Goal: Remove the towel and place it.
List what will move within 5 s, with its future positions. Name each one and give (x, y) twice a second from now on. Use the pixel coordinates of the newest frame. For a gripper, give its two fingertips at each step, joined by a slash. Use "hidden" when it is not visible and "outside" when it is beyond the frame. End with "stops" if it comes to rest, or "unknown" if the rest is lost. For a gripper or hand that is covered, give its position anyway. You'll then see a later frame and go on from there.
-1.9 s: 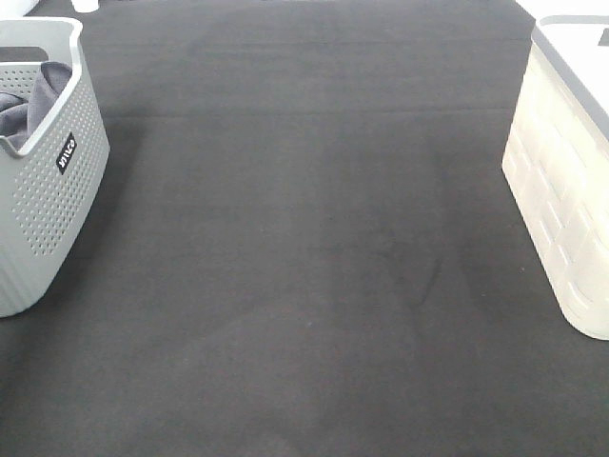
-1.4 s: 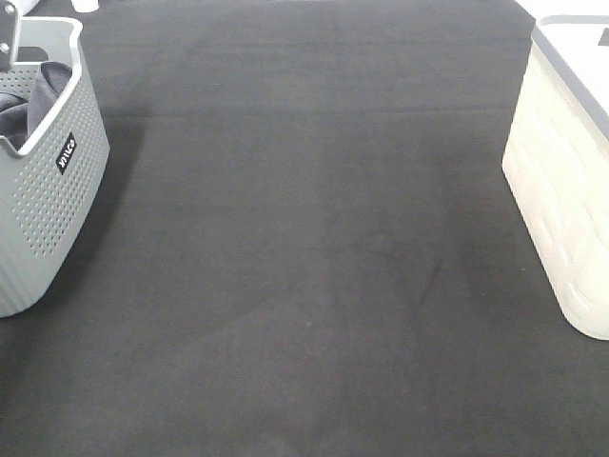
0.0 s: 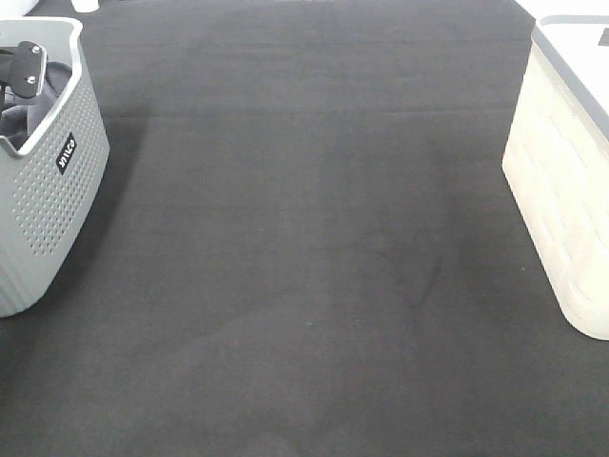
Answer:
grey-purple towel: (29, 107) (29, 107) (26, 109) (24, 113) (21, 116) (31, 78) (140, 63) (301, 98) (287, 112) (353, 116) (338, 120)
right gripper: outside outside outside outside outside outside (537, 154)/(562, 133) (454, 58)/(487, 25) (378, 30)/(404, 5) (331, 72)/(363, 43) (330, 74)/(363, 41)

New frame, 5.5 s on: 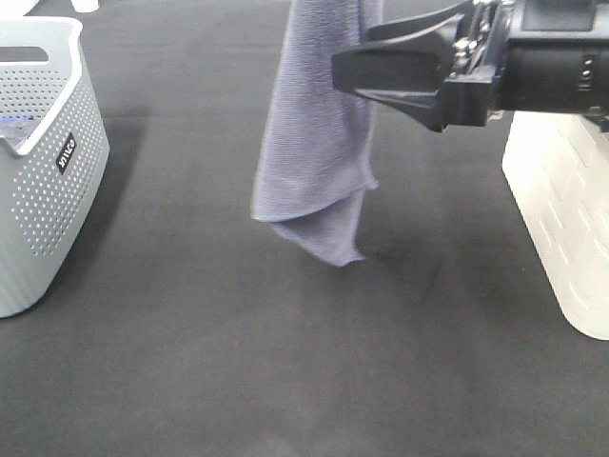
grey-purple towel: (319, 124) (322, 124) (324, 124) (332, 126) (340, 125) (336, 111) (336, 92) (310, 64) (304, 60) (293, 63) (290, 75)
right gripper: (333, 72)/(367, 36) (321, 132)/(359, 97) (317, 175)/(346, 151) (339, 191)/(346, 185) (393, 164)/(389, 156) (445, 76)/(440, 68) outside outside outside outside (379, 82)/(384, 85)

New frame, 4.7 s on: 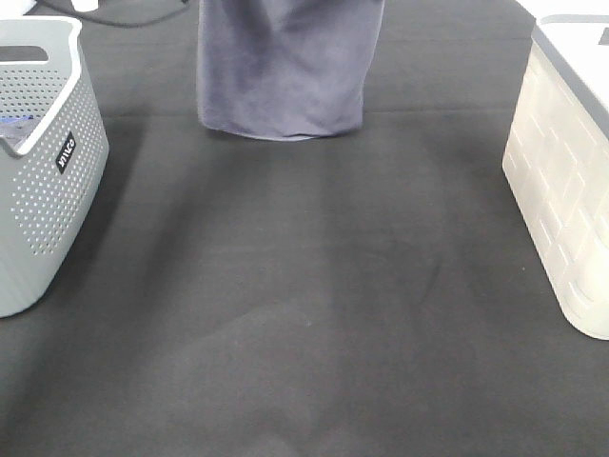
grey-purple towel: (285, 65) (293, 81) (291, 67) (301, 57) (323, 58) (321, 78) (314, 139) (314, 168) (318, 191) (316, 207) (312, 222)
left gripper: outside (215, 59)/(222, 56) outside outside outside (218, 70)/(225, 68) (202, 145)/(209, 144) (204, 221)/(211, 220) (195, 253)/(203, 253) (184, 275)/(192, 275) (172, 294)/(180, 294)
right gripper: outside (379, 78)/(385, 81) (388, 26)/(394, 29) outside outside (423, 75)/(430, 78) (438, 149)/(444, 150) (448, 206)/(456, 208) (454, 245)/(461, 246) (456, 274)/(463, 275) (457, 295)/(467, 296)

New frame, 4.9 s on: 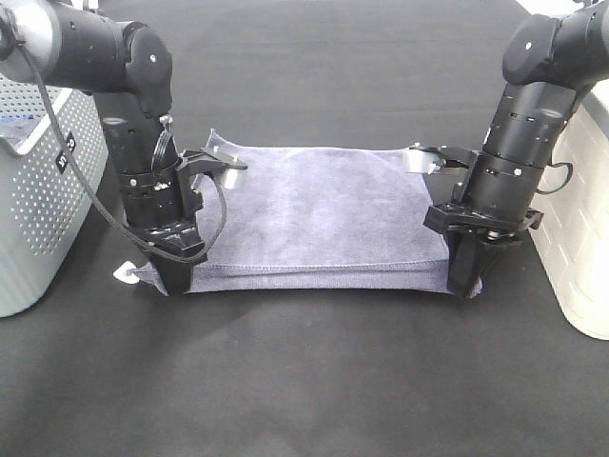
grey-purple towel: (312, 221) (309, 227) (307, 227) (301, 229) stops
left gripper: (173, 293)/(181, 293) (165, 298)/(172, 298) (168, 305)/(176, 305) (153, 337)/(162, 338) (132, 307)/(152, 317) (119, 264)/(147, 281) (117, 226)/(147, 244) stops
right gripper: (457, 294)/(464, 296) (460, 297)/(481, 293) (449, 296)/(490, 293) (461, 254)/(504, 251) (471, 247)/(516, 244) (454, 267)/(486, 264) (422, 297)/(432, 292) (409, 311)/(418, 311) (414, 326)/(422, 328) (426, 340)/(434, 343) (422, 337)/(430, 339)

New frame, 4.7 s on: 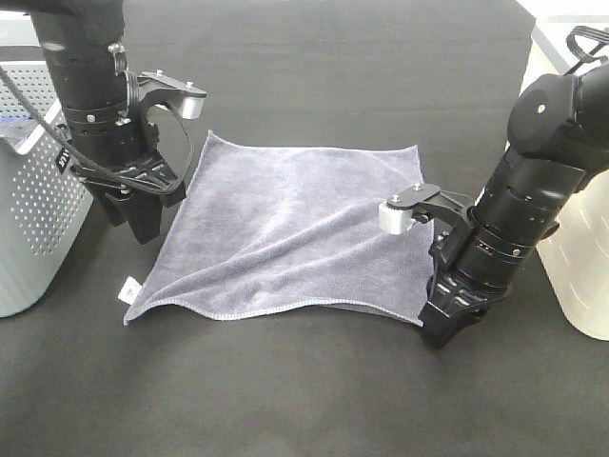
left gripper: (117, 226)/(147, 244) (117, 226)/(147, 244) (117, 226)/(147, 244) (117, 226)/(147, 244) (117, 226)/(147, 244) (117, 226)/(147, 244) (119, 226)/(152, 245) (118, 220)/(160, 241) (62, 150)/(118, 173) outside outside
right gripper: (429, 344)/(437, 347) (415, 331)/(424, 333) (404, 327)/(414, 329) (404, 335)/(413, 338) (415, 345)/(423, 348) (430, 351)/(439, 355) (432, 329)/(443, 329) (418, 281)/(446, 267) (415, 132)/(476, 128) outside outside

